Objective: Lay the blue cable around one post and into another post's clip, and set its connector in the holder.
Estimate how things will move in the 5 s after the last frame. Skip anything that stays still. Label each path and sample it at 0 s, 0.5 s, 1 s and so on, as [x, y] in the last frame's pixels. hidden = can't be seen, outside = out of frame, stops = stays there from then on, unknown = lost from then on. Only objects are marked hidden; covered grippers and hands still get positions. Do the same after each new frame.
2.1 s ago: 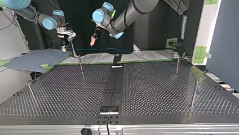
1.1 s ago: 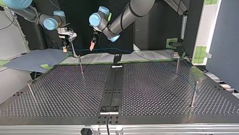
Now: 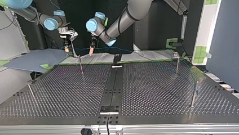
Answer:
blue cable with connector: [152, 61] [152, 62] [151, 63] [150, 65] [149, 68] [148, 69] [148, 71] [148, 73] stops
robot's left gripper: [92, 49] [95, 52] [94, 53] [91, 53] [94, 56] [95, 57] [96, 60] [96, 63] [97, 64] [98, 65] [97, 63]
robot's right gripper: [68, 49] [67, 49] [65, 51] [60, 54] [56, 55] [55, 55] [56, 55] [56, 56] [54, 60] [51, 64] [52, 63]

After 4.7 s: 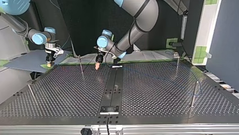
robot's left gripper: [98, 65] [95, 61] [91, 59] [96, 53] [96, 51] [93, 51] [93, 52] [94, 52] [94, 53] [94, 53] [103, 61]

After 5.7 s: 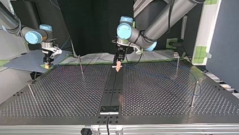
robot's left gripper: [119, 64] [127, 60] [143, 56] [154, 55] [165, 53] [177, 67] [199, 72] [213, 72] [206, 76] [197, 77] [198, 78]

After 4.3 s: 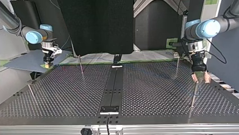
blue cable with connector: [146, 72] [146, 72] [146, 72] [145, 72] [143, 73] [141, 75] [138, 75] [135, 76] stops
robot's left gripper: [200, 77] [195, 78] [193, 78] [195, 82] [194, 84] [189, 83] [188, 83] [188, 83] stops
robot's right gripper: [49, 65] [50, 65] [50, 65] [50, 65] [43, 67] [40, 67] [30, 70] [27, 73] [26, 75] [29, 77] [28, 76]

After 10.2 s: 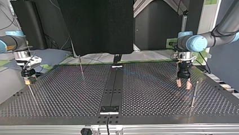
robot's left gripper: [183, 83] [183, 83] [184, 83] [183, 80] [183, 79] [186, 76] [189, 72] [192, 70] [194, 67] [202, 73] [207, 81]

